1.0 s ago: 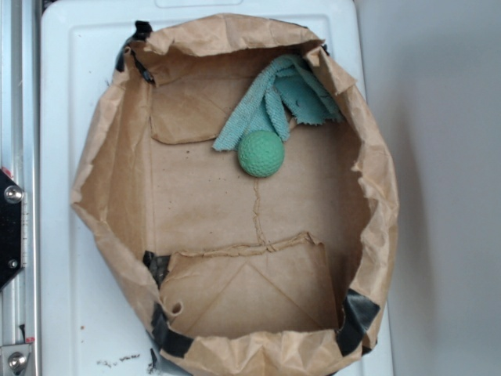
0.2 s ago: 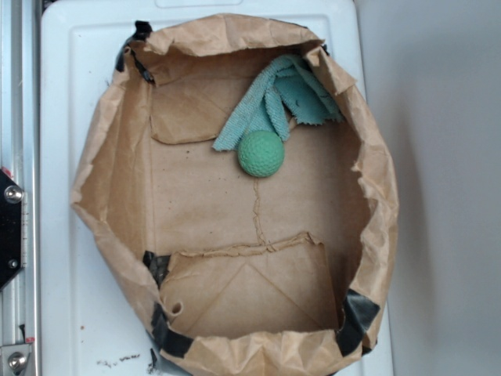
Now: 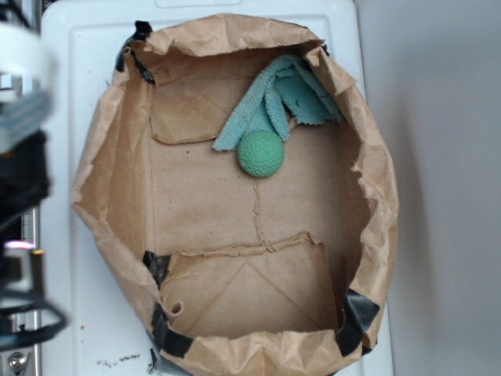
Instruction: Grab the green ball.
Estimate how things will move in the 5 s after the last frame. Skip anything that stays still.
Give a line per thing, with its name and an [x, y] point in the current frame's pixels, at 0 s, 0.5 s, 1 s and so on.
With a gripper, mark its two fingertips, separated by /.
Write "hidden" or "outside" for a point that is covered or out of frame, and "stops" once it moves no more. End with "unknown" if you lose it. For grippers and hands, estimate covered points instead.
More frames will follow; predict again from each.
black robot gripper: outside [127, 128]/[127, 194] [202, 121]/[202, 190] [229, 123]/[228, 192] [237, 128]/[235, 195] [243, 128]/[240, 192] [249, 129]/[246, 189] [255, 130]/[251, 186] [259, 132]/[253, 182] [264, 133]/[255, 178] [268, 135]/[258, 174]

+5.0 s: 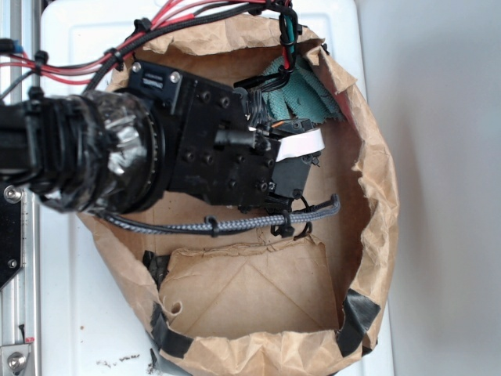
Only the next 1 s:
black robot gripper: [268, 135]/[258, 174] [243, 131]/[237, 173] [220, 123]/[220, 170]

